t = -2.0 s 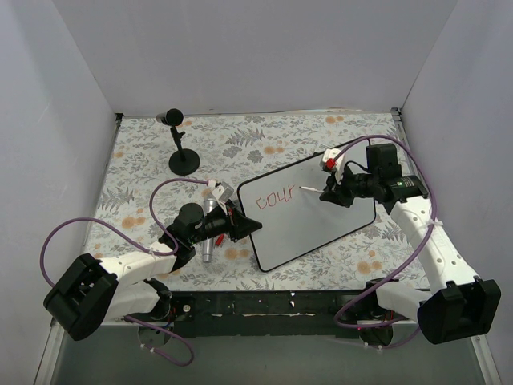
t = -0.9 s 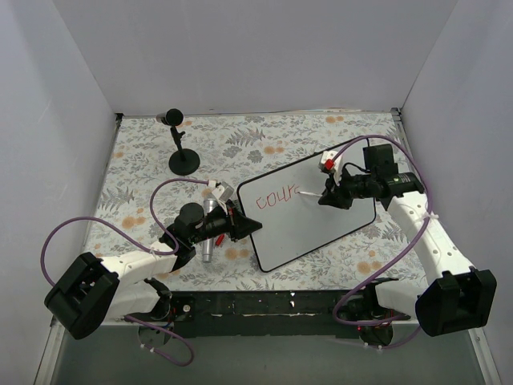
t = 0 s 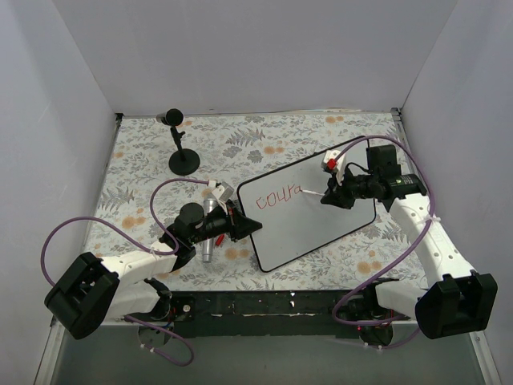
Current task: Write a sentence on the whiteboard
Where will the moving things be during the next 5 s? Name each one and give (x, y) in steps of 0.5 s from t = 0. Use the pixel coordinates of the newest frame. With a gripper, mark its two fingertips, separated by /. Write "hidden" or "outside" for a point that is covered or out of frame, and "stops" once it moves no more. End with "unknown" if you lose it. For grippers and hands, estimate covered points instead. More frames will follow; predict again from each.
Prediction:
white marker with red tip: (320, 194) (323, 188) (325, 185) (325, 186) (325, 187) (326, 186) (327, 191) (323, 204) (324, 205) (327, 200) (328, 199)
robot's right gripper: (321, 198)/(322, 197) (325, 192)/(326, 191) (326, 189)/(327, 187) (323, 192)/(323, 191) (325, 197)/(326, 195) (328, 188)/(328, 187) (327, 190)/(328, 189) (329, 211)/(329, 210) (321, 196)/(322, 194) (329, 204)/(329, 203) (330, 202)/(330, 200)

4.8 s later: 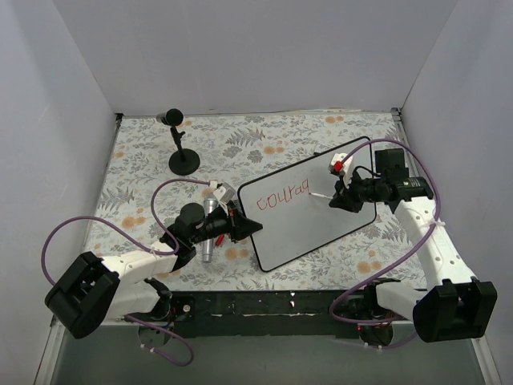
white marker with red tip: (328, 197) (328, 201) (329, 197) (331, 189) (331, 184) (330, 185) (332, 184) (333, 181) (327, 183) (328, 189) (336, 186)
robot's right gripper: (330, 202)/(330, 200) (329, 205)/(330, 204) (327, 210)/(328, 208) (325, 194)/(325, 192) (333, 189)/(333, 187) (331, 190)/(332, 189) (333, 189)/(334, 188) (334, 186)/(335, 185) (327, 188)/(328, 187) (329, 194)/(329, 193) (336, 188)/(337, 187)

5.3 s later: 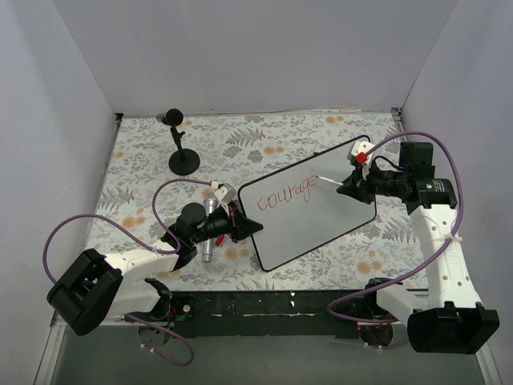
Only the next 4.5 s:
white marker with red tip: (337, 183) (341, 183) (346, 182) (350, 180) (345, 181) (345, 179) (346, 176) (344, 176) (346, 182) (349, 187)
robot's right gripper: (337, 187)/(338, 186) (342, 188)/(343, 187) (349, 188)/(350, 186) (349, 185)/(350, 183) (344, 186)/(345, 185) (342, 184)/(343, 183) (345, 183)/(346, 181) (344, 180)/(345, 179) (344, 195)/(345, 193) (350, 184)/(351, 183)

